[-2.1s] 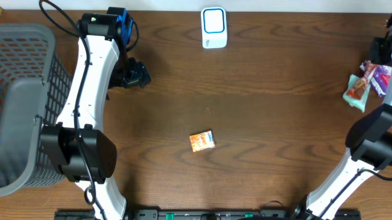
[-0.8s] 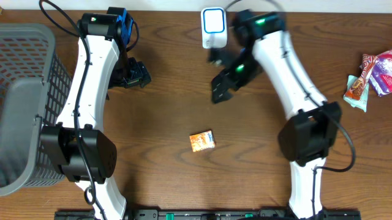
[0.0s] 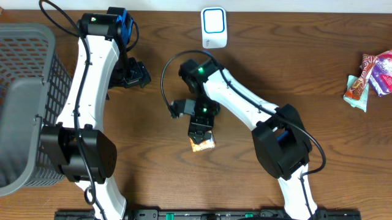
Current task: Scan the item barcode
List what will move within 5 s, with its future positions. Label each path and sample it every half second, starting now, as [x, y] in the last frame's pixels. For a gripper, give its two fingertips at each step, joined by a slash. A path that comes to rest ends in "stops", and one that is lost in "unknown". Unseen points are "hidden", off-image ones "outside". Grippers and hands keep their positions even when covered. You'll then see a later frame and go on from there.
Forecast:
small orange tissue pack: [202, 141] [203, 143] [203, 145] [203, 146] [201, 135] [197, 107] hidden hidden hidden hidden [344, 59]
right gripper: [198, 143]/[194, 141] [202, 149]/[198, 147] [206, 149]/[202, 148] [208, 146]/[204, 145] [206, 136]/[202, 134] [205, 107]/[201, 105] [208, 71]/[207, 69] [211, 34]/[213, 33] [238, 21]/[242, 20] [301, 44]/[304, 41] [341, 60]/[343, 56]

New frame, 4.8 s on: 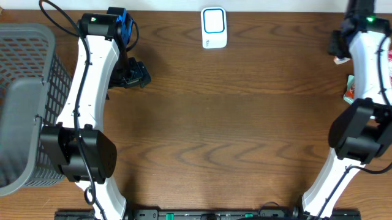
small orange tissue pack: [344, 56] [345, 64] [342, 71] stops
right gripper: [339, 57]/[341, 54] [344, 64]/[346, 61] [350, 68]/[336, 61] [342, 50]/[347, 27] [317, 94]/[320, 65] [295, 147]/[290, 116] [296, 176]/[289, 143] [296, 185]/[288, 153] [294, 179]/[294, 152] [285, 146]/[321, 145] [277, 134]/[317, 128]

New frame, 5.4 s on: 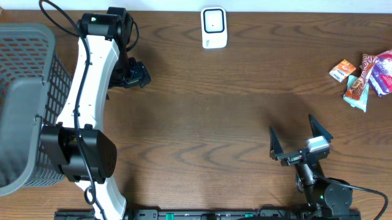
right gripper: [271, 126]/[310, 114] [276, 124]/[315, 114] [280, 123]/[318, 119] [285, 124]/[322, 123] stops

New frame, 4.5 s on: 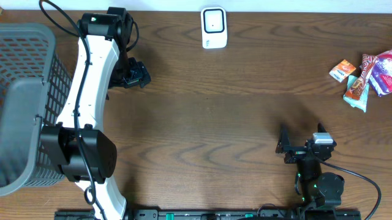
left gripper: [108, 99]/[143, 87] [107, 104]/[143, 91] [107, 123]/[145, 113] [108, 136]/[146, 131] [108, 134]/[146, 130] [110, 127]/[146, 124] [111, 123]/[145, 124] [108, 123]/[143, 124] [106, 123]/[141, 124] stops

